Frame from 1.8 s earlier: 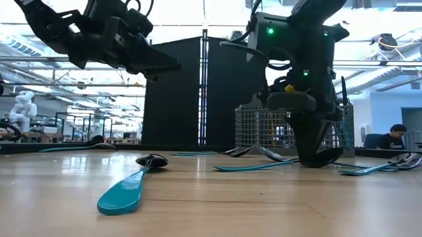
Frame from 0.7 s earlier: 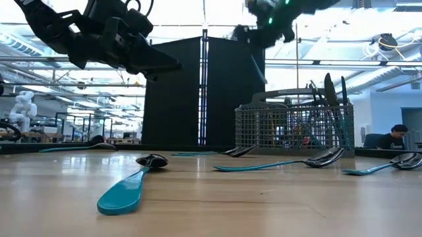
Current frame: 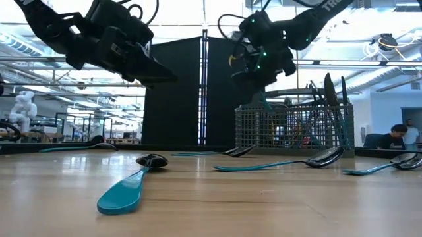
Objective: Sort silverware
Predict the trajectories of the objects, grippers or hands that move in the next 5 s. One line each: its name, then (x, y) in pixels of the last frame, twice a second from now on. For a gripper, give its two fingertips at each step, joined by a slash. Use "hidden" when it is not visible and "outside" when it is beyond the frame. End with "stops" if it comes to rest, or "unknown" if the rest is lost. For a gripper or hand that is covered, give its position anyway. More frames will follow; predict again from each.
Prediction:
teal-handled spoon: (259, 92) (261, 107) (261, 112) (260, 118) (260, 122) stops
teal-handled spoon: (385, 165) (385, 165) (385, 165) (385, 165) (385, 165) (386, 166) (388, 166) (380, 149) (311, 68) (270, 59) (262, 76)
robot's left gripper: (176, 78)/(172, 75) (176, 79)/(172, 76) (176, 79)/(172, 76) (175, 83)/(171, 80) (178, 78)/(174, 74) (193, 50)/(189, 44) (196, 61)/(192, 56) (195, 65)/(191, 60) (206, 79)/(206, 73) (203, 102)/(203, 97) (197, 111)/(197, 108)
robot's right gripper: (257, 87)/(257, 87) (264, 98)/(266, 97) (249, 80)/(256, 77) (238, 73)/(243, 75) (320, 97)/(315, 101) (400, 146)/(377, 147) (418, 177)/(392, 174) (415, 177)/(414, 177) (306, 72)/(306, 72) (259, 58)/(259, 58) (267, 65)/(267, 65)

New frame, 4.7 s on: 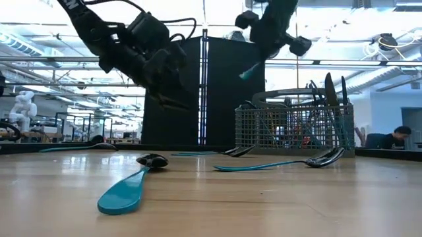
teal-handled spoon: (260, 65) (263, 83) (265, 101) (267, 116) (268, 119) (268, 121) stops
robot's left gripper: (198, 109)/(198, 106) (198, 110)/(198, 107) (197, 112)/(197, 109) (194, 115)/(194, 113) (194, 116)/(194, 113) (190, 102)/(189, 98) (195, 65)/(194, 60) (196, 58)/(194, 51) (197, 79)/(194, 74) (180, 61)/(179, 56) (195, 72)/(193, 67)
robot's right gripper: (262, 62)/(262, 62) (266, 77)/(266, 77) (270, 89)/(270, 89) (269, 96)/(267, 97) (271, 97)/(264, 97) (261, 94)/(255, 92) (283, 106)/(279, 106) (294, 126)/(291, 126) (280, 122)/(276, 122) (255, 110)/(252, 109) (260, 114)/(253, 113)

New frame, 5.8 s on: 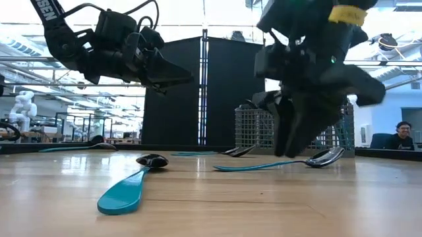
teal-handled spoon: (282, 163) (281, 133) (279, 103) (270, 86) (262, 68) (274, 81) (277, 93) (280, 104) (283, 116) stops
robot's left gripper: (193, 79)/(191, 75) (193, 78)/(191, 74) (192, 76)/(189, 71) (192, 74)/(189, 69) (192, 74)/(189, 69) (189, 83)/(186, 78) (189, 81)/(185, 76) (189, 82)/(185, 76) (185, 92)/(181, 87) (157, 89)/(154, 85) (110, 107)/(113, 107)
robot's right gripper: (288, 156)/(277, 155) (307, 182)/(305, 182) (289, 105)/(289, 105) (252, 60)/(252, 60) (262, 62)/(262, 62) (276, 76)/(276, 76) (282, 92)/(281, 92) (280, 95)/(276, 94) (272, 74)/(267, 72) (222, 63)/(221, 60) (200, 98)/(200, 99)

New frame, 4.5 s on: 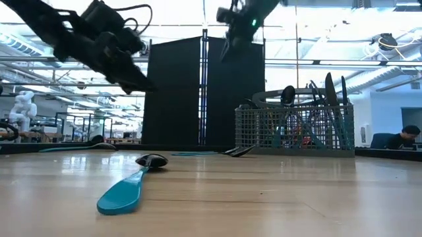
teal-handled spoon: (80, 147) (80, 147) (80, 147) (80, 147) (80, 147) (80, 147) (80, 147) (85, 148) (91, 110) (98, 62) (104, 23)
robot's left gripper: (157, 89)/(154, 85) (110, 107)/(113, 107) (100, 130)/(104, 129) (98, 132)/(102, 133) (90, 138)/(94, 139) (86, 142)/(90, 144) (81, 148)/(84, 151) (87, 152)/(88, 153) (104, 127)/(104, 127) (120, 59)/(120, 59) (105, 15)/(105, 14)
robot's right gripper: (222, 63)/(221, 60) (200, 98)/(200, 99) (208, 125)/(209, 127) (203, 129)/(203, 131) (200, 120)/(200, 122) (196, 113)/(194, 117) (196, 107)/(193, 112) (210, 97)/(204, 104) (213, 100)/(207, 106) (178, 87)/(177, 88) (127, 9)/(127, 11)

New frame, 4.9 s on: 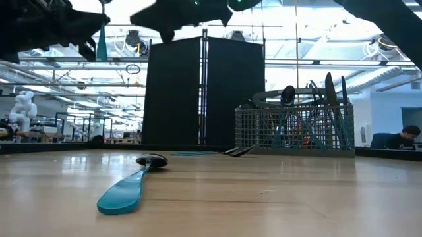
teal-handled spoon: (103, 24) (109, 22) (117, 21) (128, 22) (133, 26) (137, 30) (137, 31) (143, 30) (171, 23) (237, 46) (260, 76)
robot's left gripper: (107, 19)/(107, 19) (106, 9)/(106, 9) (121, 20)/(121, 20) (132, 15)/(132, 15) (139, 21)/(139, 21) (141, 26)/(141, 26) (140, 26)/(140, 26) (141, 28)/(141, 27) (140, 40)/(138, 35) (119, 28)/(118, 21) (119, 26)/(117, 18)
robot's right gripper: (132, 18)/(132, 19) outside outside/(123, 6) outside/(125, 13) (125, 15)/(127, 19) (125, 13)/(129, 20) (125, 5)/(132, 19) (130, 15)/(131, 15) (155, 16)/(155, 16) (235, 30)/(235, 30) (256, 73)/(256, 73)

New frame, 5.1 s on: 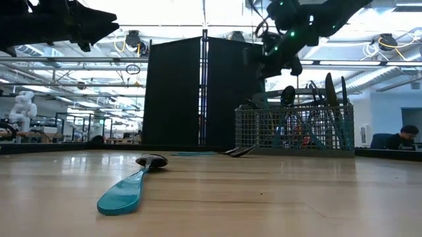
teal-handled spoon: (262, 82) (260, 98) (259, 115) stops
robot's left gripper: (119, 26)/(117, 18) (119, 25)/(117, 17) (119, 24)/(116, 15) (120, 22)/(116, 13) (169, 75)/(169, 70) (202, 130)/(205, 129) (161, 114)/(159, 108) (76, 132)/(62, 124) outside outside outside
robot's right gripper: (256, 78)/(256, 78) (254, 88)/(258, 89) (260, 73)/(266, 74) (251, 64)/(256, 67) (221, 52)/(224, 58) (224, 78)/(227, 84) (232, 79)/(233, 84) (209, 96)/(213, 99) (207, 105)/(211, 106) (210, 109)/(214, 110) (210, 109)/(214, 110)

